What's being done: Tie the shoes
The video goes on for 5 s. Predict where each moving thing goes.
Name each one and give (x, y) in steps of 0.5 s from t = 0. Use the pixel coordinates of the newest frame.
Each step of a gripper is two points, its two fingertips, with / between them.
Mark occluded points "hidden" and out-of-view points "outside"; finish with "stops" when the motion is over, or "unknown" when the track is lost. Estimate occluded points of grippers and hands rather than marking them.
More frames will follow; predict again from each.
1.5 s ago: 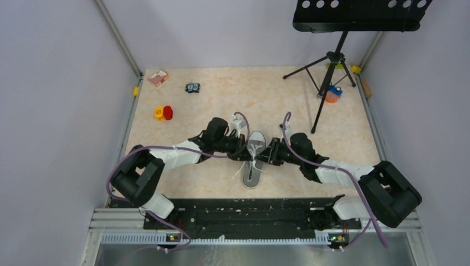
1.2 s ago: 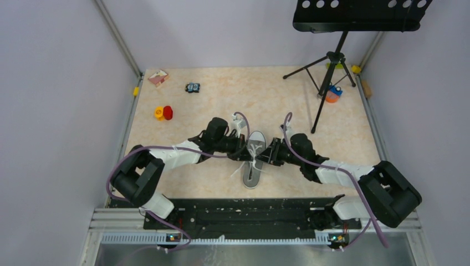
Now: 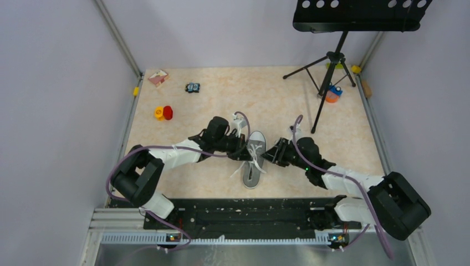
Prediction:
robot's right gripper: (261, 155)/(265, 156) (259, 159)/(262, 160) (254, 157)/(257, 157) (253, 157)/(255, 158) (252, 157)/(253, 157) (251, 157)/(251, 157) (256, 156)/(256, 156) (257, 155)/(257, 155) stops

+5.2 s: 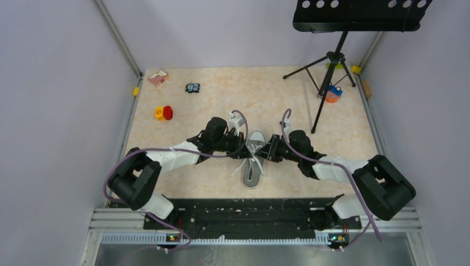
robot's right gripper: (255, 153)/(256, 154) (254, 154)/(256, 154) (255, 153)/(255, 153) (256, 154)/(256, 154) (253, 157)/(253, 157) (251, 156)/(253, 156) (252, 153)/(254, 153) (254, 151)/(256, 152) (263, 151)/(265, 152) (258, 155)/(260, 156) (257, 154)/(258, 155)

